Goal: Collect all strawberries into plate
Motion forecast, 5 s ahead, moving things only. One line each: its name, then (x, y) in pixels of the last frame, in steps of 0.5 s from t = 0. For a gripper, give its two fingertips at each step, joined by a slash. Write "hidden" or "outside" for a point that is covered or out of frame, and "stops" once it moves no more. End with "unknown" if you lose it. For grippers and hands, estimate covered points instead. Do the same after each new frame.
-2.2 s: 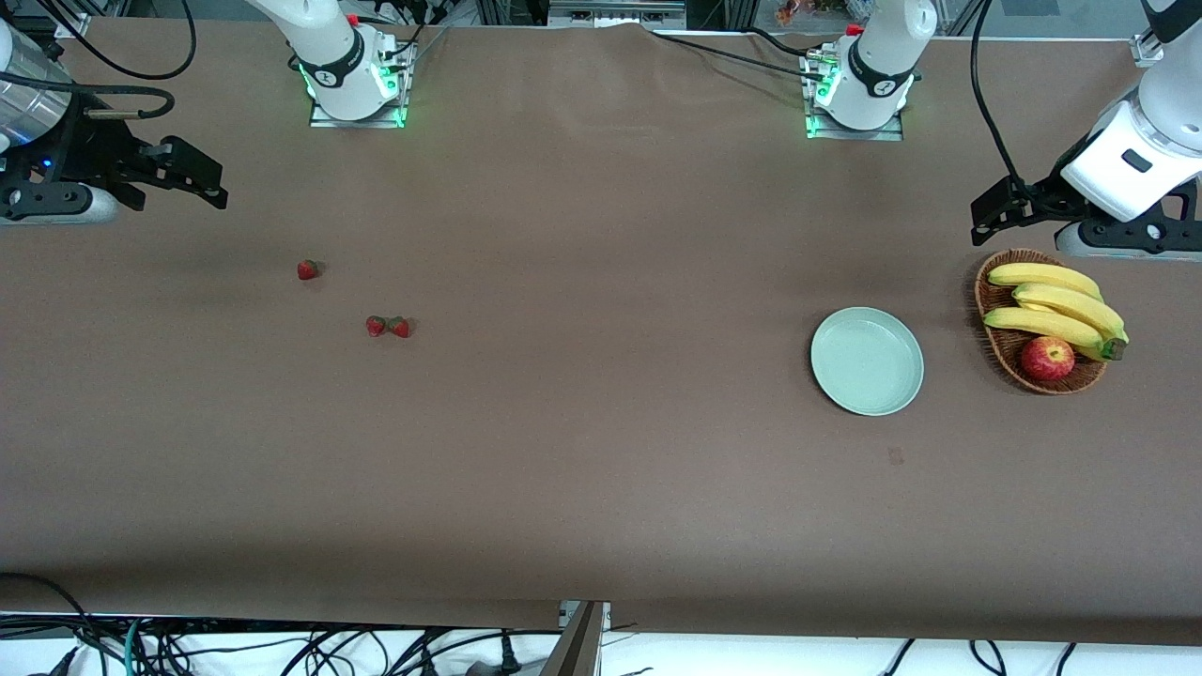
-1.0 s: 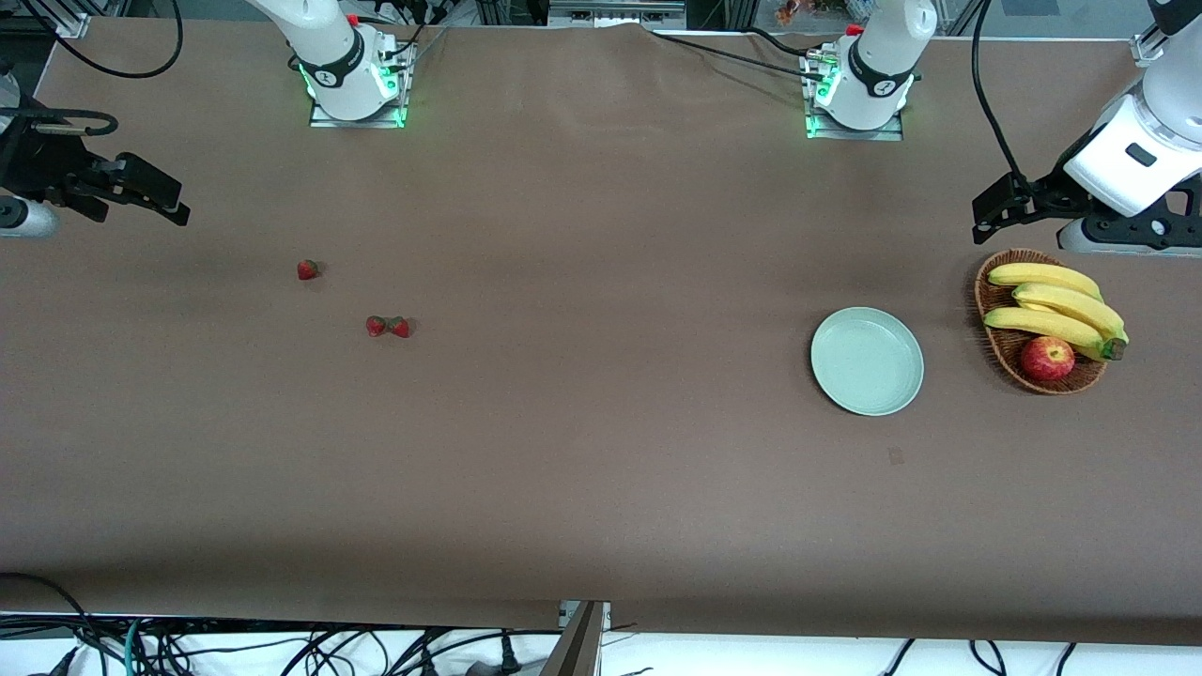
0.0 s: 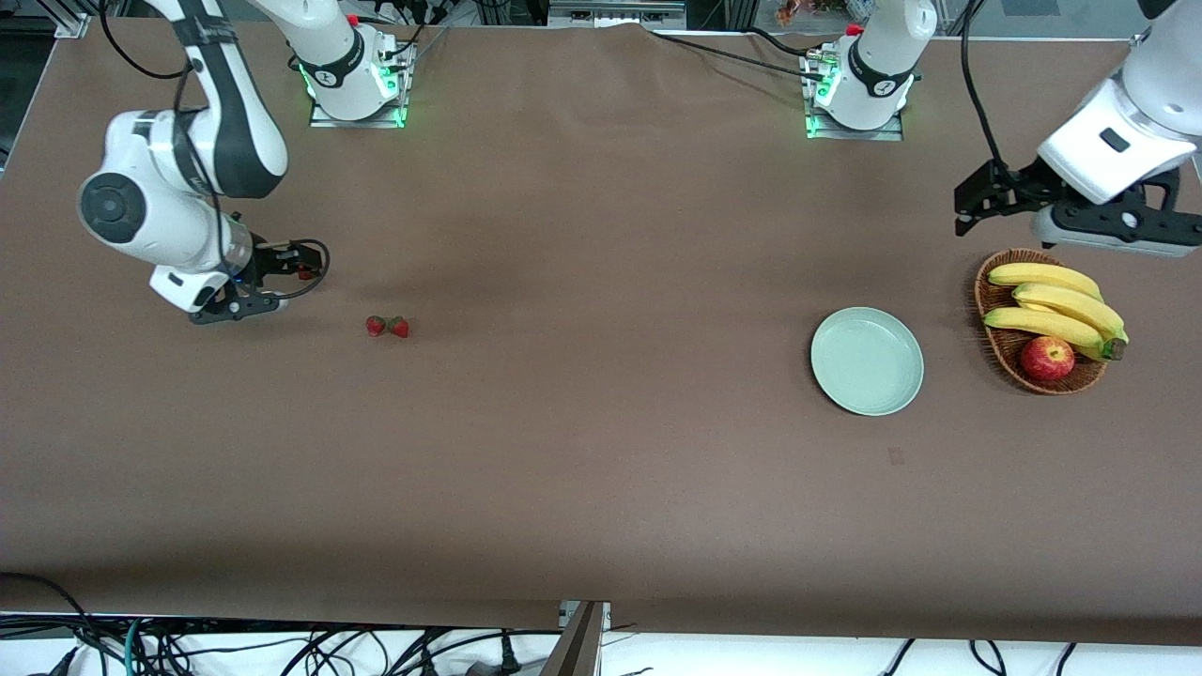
red strawberry: (308, 270) hidden hidden hidden hidden hidden hidden hidden (751, 373) (763, 388) (774, 402)
robot's left gripper: (960, 230)/(1039, 241) (969, 239)/(1047, 249) (966, 225)/(1043, 236) (966, 222)/(1043, 233) (966, 219)/(1042, 230) (967, 218)/(1043, 228) (967, 216)/(1043, 226) (973, 216)/(1048, 225) (973, 216)/(1048, 225) (907, 239)/(973, 253) (830, 324)/(884, 348)
robot's right gripper: (263, 281)/(315, 272) (274, 279)/(322, 272) (278, 274)/(318, 269) (290, 275)/(308, 272) (306, 283)/(323, 281) (395, 305)/(413, 303) (570, 324)/(587, 327) (708, 318)/(723, 327) (650, 326)/(688, 350) (506, 355)/(557, 365) (410, 356)/(460, 355)

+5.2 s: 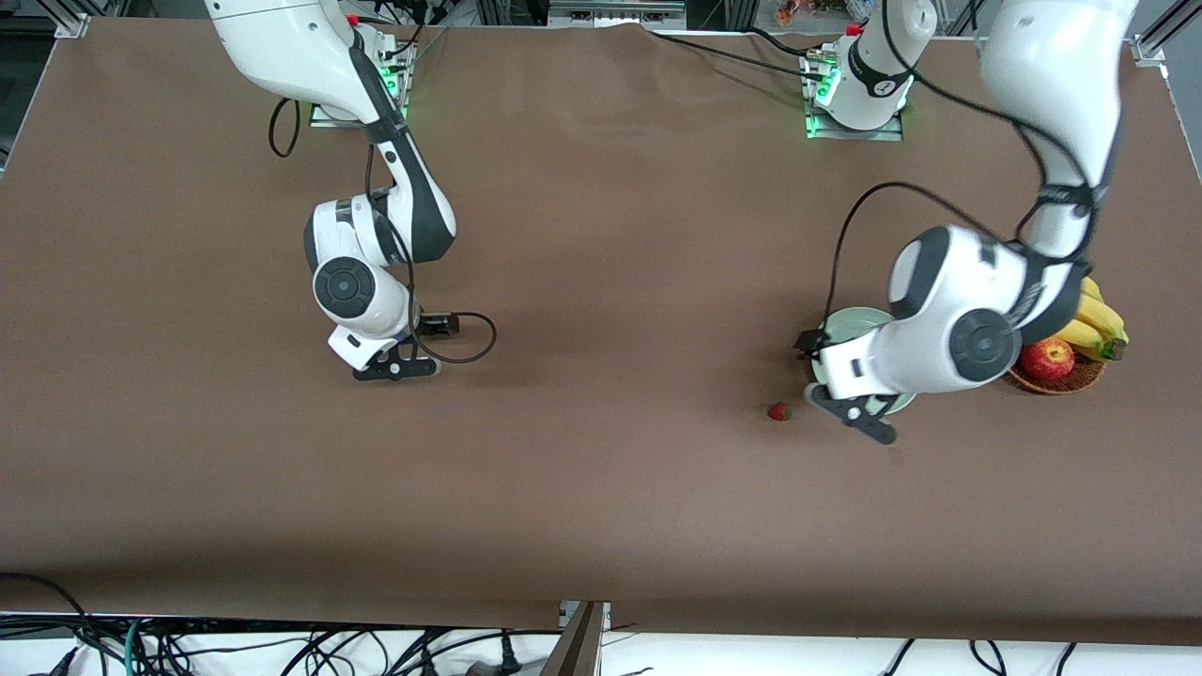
red strawberry: (779, 409) hidden hidden hidden hidden hidden hidden hidden (898, 357) stops
robot's left gripper: (805, 352)/(852, 381) (760, 381)/(798, 418) (769, 391)/(798, 426) (780, 404)/(790, 419) (828, 379)/(839, 394) (887, 357)/(900, 370) (879, 356)/(902, 379) (862, 326)/(907, 363) (751, 328)/(800, 348) (725, 346)/(768, 367) (734, 354)/(751, 363)
robot's right gripper: (396, 337)/(444, 333) (382, 334)/(427, 328) (392, 333)/(414, 330) (395, 331)/(411, 328) (447, 338)/(464, 337) (595, 333)/(610, 337) (682, 301)/(715, 319) (570, 320)/(616, 336) (408, 330)/(462, 331) (337, 339)/(385, 332) (346, 327)/(390, 323)

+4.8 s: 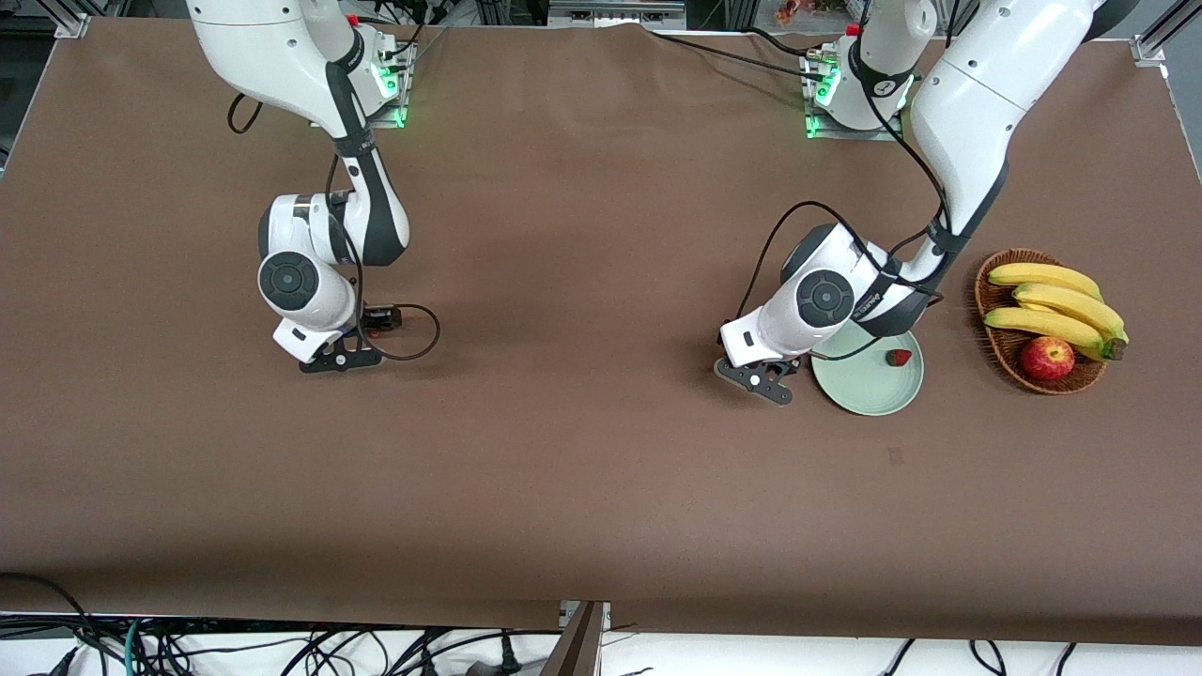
red strawberry: (376, 327) (377, 327) (401, 333) (413, 336) hidden (690, 296) (699, 246) hidden hidden hidden hidden
robot's left gripper: (728, 350)/(759, 366) (744, 354)/(760, 362) (835, 332)/(853, 341) (848, 343)/(864, 353) (847, 335)/(890, 363) (827, 329)/(876, 355) (779, 314)/(831, 329) (706, 258)/(754, 272) (670, 226)/(713, 241) (684, 241)/(715, 252) (699, 271)/(716, 276)
robot's right gripper: (340, 331)/(386, 326) (358, 325)/(384, 322) (371, 331)/(388, 328) (483, 331)/(501, 330) (630, 320)/(646, 324) (661, 313)/(695, 331) (517, 325)/(568, 340) (387, 277)/(448, 286) (293, 209)/(359, 207) (194, 184)/(265, 179) (173, 189)/(248, 185)

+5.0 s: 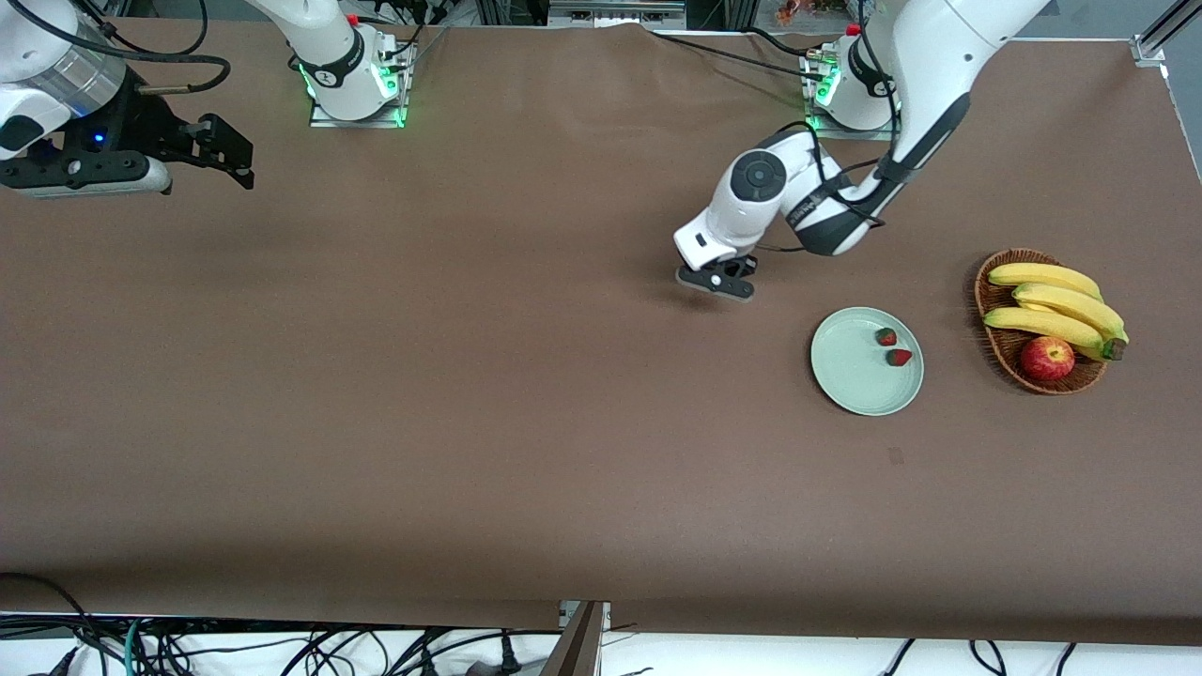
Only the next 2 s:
robot's left gripper: (700, 272)/(716, 276) (774, 317)/(792, 322) (849, 348)/(867, 356) (858, 348)/(908, 370) (943, 342)/(1011, 363)
robot's right gripper: (173, 189)/(248, 185) (175, 209)/(250, 206) stops

